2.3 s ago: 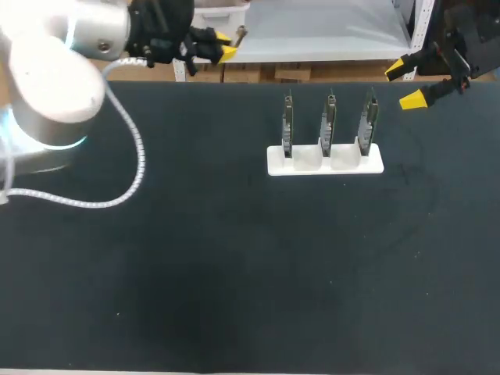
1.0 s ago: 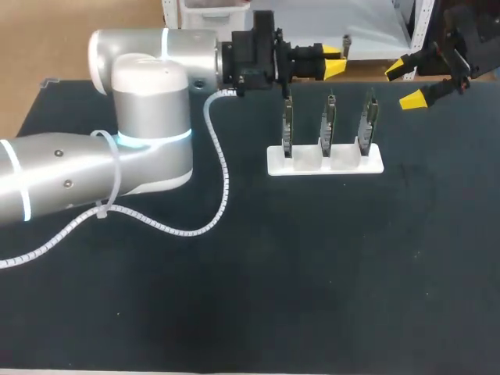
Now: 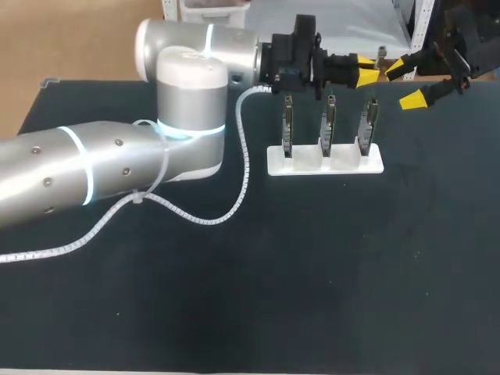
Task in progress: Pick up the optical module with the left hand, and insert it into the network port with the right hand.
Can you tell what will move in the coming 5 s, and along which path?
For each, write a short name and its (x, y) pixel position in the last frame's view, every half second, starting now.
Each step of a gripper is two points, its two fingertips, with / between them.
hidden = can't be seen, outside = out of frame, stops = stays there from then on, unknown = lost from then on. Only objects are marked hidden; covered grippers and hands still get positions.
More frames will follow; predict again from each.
small metal optical module: (379, 61) (382, 62) (384, 65) (384, 68) (384, 71) (380, 73) stops
robot's left gripper: (375, 71)/(376, 75) (379, 72)/(379, 77) (382, 76)/(383, 80) (382, 78)/(384, 82) (380, 80)/(382, 84) (377, 82)/(379, 86) stops
robot's right gripper: (401, 105)/(387, 79) (401, 105)/(387, 79) (401, 105)/(387, 79) (401, 105)/(387, 79) (401, 105)/(387, 79) (401, 105)/(387, 79) (401, 105)/(387, 79) (402, 97)/(388, 71) (395, 85)/(380, 58) (387, 83)/(372, 58) (385, 81)/(371, 56)

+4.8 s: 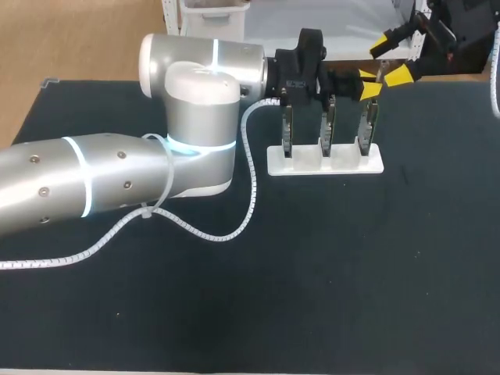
small metal optical module: (380, 76) (379, 76) (377, 75) (377, 77) (379, 76) (380, 76) (380, 76) (380, 76) (380, 78) (378, 83) (377, 86)
robot's left gripper: (377, 84)/(378, 88) (377, 84)/(378, 88) (376, 84)/(377, 88) (375, 79)/(380, 94) (364, 81)/(373, 111) (360, 89)/(368, 120) (356, 93)/(364, 123) stops
robot's right gripper: (385, 82)/(371, 57) (383, 77)/(373, 57) (380, 70)/(378, 66) (380, 71)/(378, 67) (380, 71)/(378, 67) (382, 70)/(380, 66) (383, 70)/(381, 66) (383, 70)/(381, 66) (383, 72)/(380, 68) (380, 77)/(378, 73) (378, 81)/(376, 77)

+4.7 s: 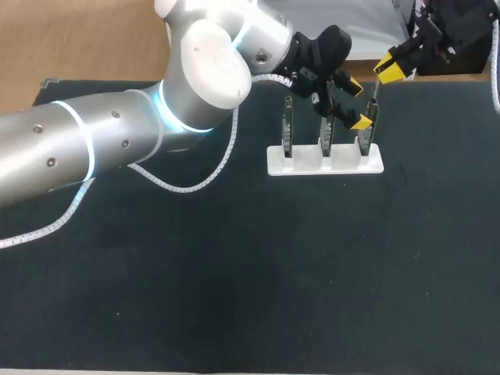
small metal optical module: (377, 84) (376, 87) (375, 89) (374, 92) (373, 97) (372, 101) (372, 102) (372, 103) (372, 103) (371, 105) (370, 107)
robot's right gripper: (380, 79)/(377, 75) (378, 81)/(376, 77) (377, 83)/(375, 79) (376, 85)/(374, 80) (376, 89)/(374, 85) (379, 85)/(370, 67) (379, 85)/(374, 75) (375, 85)/(375, 85) (374, 90)/(374, 89) (373, 92)/(373, 92) (372, 94)/(372, 94)

